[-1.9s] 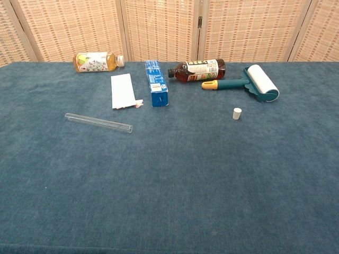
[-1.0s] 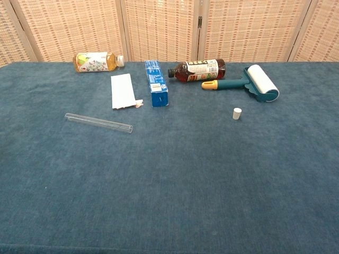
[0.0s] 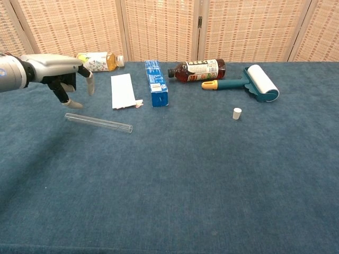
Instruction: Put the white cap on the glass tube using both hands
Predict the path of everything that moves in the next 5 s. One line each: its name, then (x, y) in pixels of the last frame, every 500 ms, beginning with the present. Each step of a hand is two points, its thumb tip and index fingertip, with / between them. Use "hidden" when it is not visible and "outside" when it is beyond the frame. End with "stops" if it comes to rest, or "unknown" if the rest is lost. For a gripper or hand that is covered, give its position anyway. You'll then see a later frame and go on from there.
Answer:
clear glass tube: (99, 123) (99, 123) (99, 123) (100, 123) (97, 121) (83, 109) (64, 102) (58, 106) (60, 112) (59, 116) (60, 120)
left robot hand: (82, 106)/(91, 94) (90, 119)/(97, 110) (100, 124)/(105, 117) (102, 126)/(106, 121) (100, 124)/(104, 118) (84, 112)/(88, 105) (64, 104)/(69, 97) (58, 109)/(62, 101) (59, 115)/(64, 107) (58, 120)/(64, 111) (59, 122)/(64, 114)
right robot hand: outside outside outside outside outside outside (297, 92)/(286, 72) (275, 98)/(268, 83) (248, 107)/(243, 97) (240, 113)/(236, 103) (238, 116)/(234, 107)

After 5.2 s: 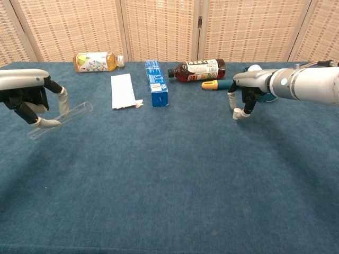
clear glass tube: (60, 121) (61, 121) (63, 114) (77, 89) (103, 80) (125, 74) (136, 74) (141, 72) (142, 74) (145, 78) (147, 79)
small white cap: (237, 113) (237, 113) (238, 105) (237, 70) (226, 30) (201, 35) (189, 35) (183, 36) (182, 40) (179, 42) (179, 44)
left robot hand: (59, 123)/(65, 115) (60, 124)/(65, 116) (62, 116)/(67, 109) (76, 91)/(80, 84) (104, 83)/(106, 75) (126, 76)/(128, 68) (136, 75)/(139, 67) (141, 74)/(142, 66) (143, 75)/(145, 68) (146, 79)/(147, 72) (148, 79)/(149, 72)
right robot hand: (238, 116)/(234, 108) (238, 115)/(235, 109) (238, 107)/(236, 101) (238, 74)/(235, 65) (229, 32)/(226, 23) (203, 38)/(200, 28) (191, 38)/(188, 28) (186, 39)/(183, 29) (183, 42)/(181, 32) (180, 45)/(178, 34) (175, 45)/(177, 35)

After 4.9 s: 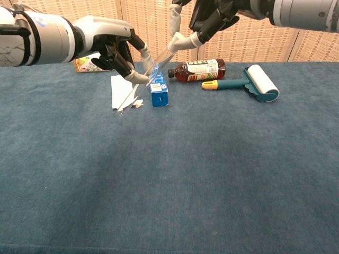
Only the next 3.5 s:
clear glass tube: (146, 81) (147, 76) (135, 83) (120, 101) (120, 118) (122, 123) (126, 121) (126, 121)
small white cap: (176, 42) (187, 56) (183, 88) (162, 111) (156, 128) (157, 133) (158, 127) (158, 127)
left robot hand: (148, 80)/(149, 73) (149, 77)/(150, 70) (140, 84)/(141, 77) (125, 103)/(127, 97) (123, 121)/(125, 115) (123, 123)/(128, 118) (110, 111)/(119, 100) outside
right robot hand: (176, 45)/(174, 35) (174, 45)/(185, 37) (188, 39)/(194, 33) (250, 33)/(246, 25) (322, 40)/(318, 31) (336, 41)/(333, 32) outside outside

